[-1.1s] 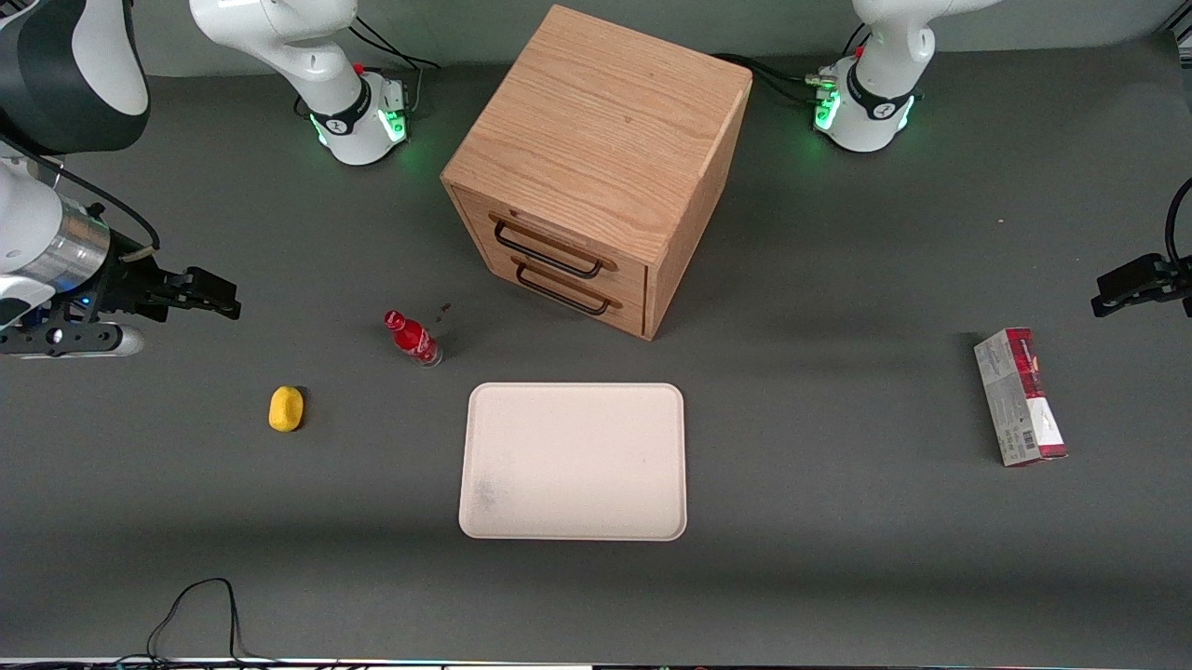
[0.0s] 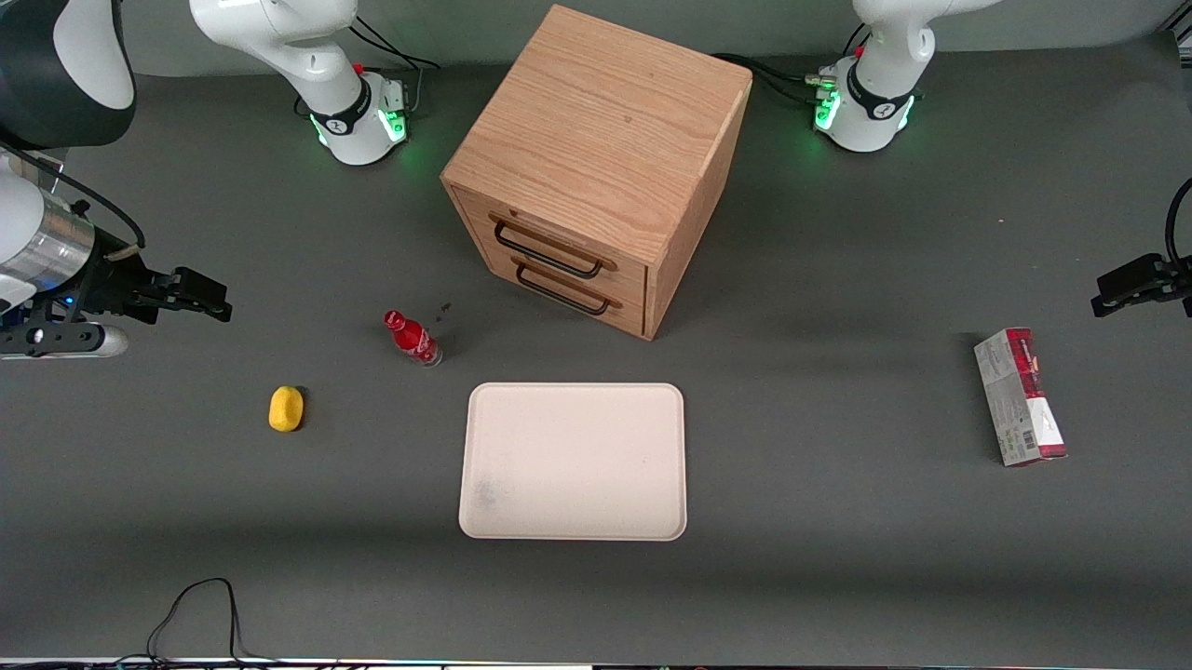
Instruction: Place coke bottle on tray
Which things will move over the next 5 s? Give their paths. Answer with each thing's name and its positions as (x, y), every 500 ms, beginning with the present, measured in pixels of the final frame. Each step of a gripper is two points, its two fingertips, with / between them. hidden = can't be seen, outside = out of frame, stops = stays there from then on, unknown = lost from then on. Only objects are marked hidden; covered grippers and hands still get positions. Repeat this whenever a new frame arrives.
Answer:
gripper: (159, 317)/(227, 315) (149, 309)/(216, 308) (141, 295)/(210, 293) (241, 248)/(310, 252) (268, 236)/(337, 241) (296, 270)/(360, 277) (341, 319)/(397, 324) (364, 326)/(416, 330) (365, 323)/(416, 326) (374, 322)/(420, 324) (390, 324)/(407, 325)

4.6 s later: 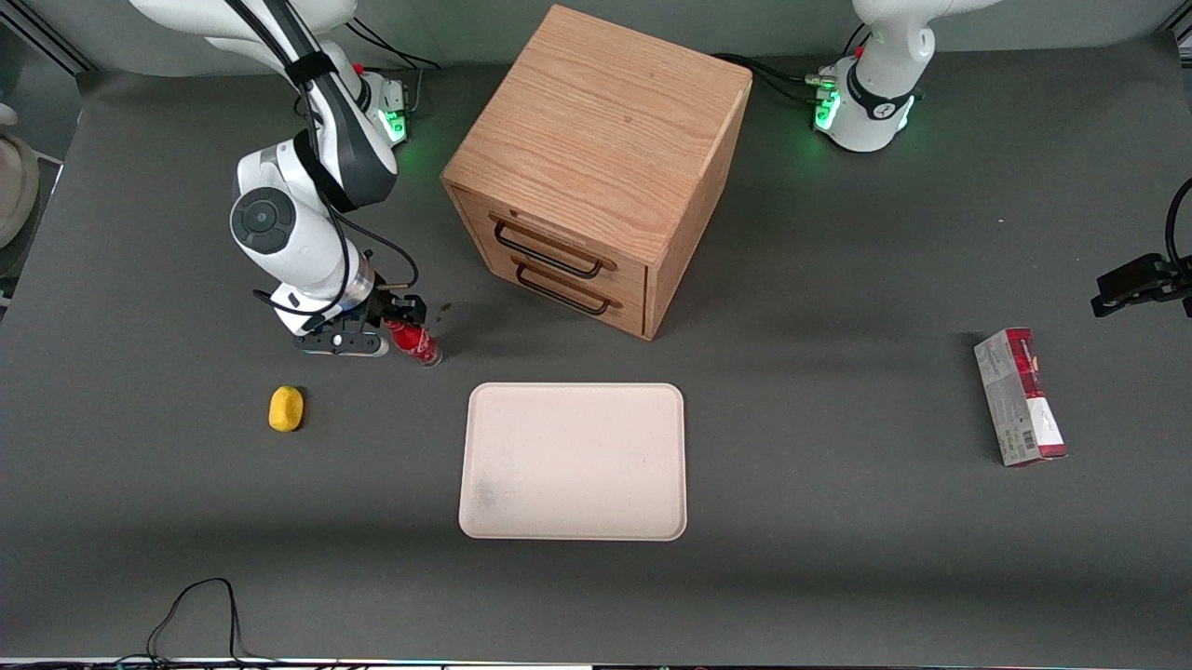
red coke bottle: (414, 339) (406, 335) (399, 332) (348, 317) (315, 327) (374, 404) (437, 463) (457, 477) (477, 491) stops
gripper: (377, 322)/(418, 324) (390, 324)/(407, 325) (383, 318)/(400, 319) (305, 293)/(327, 295) (261, 302)/(284, 305) (327, 403)/(348, 407) (418, 456)/(436, 462) (449, 471)/(466, 477) (454, 477)/(472, 483) (431, 474)/(483, 491) (386, 454)/(444, 470)

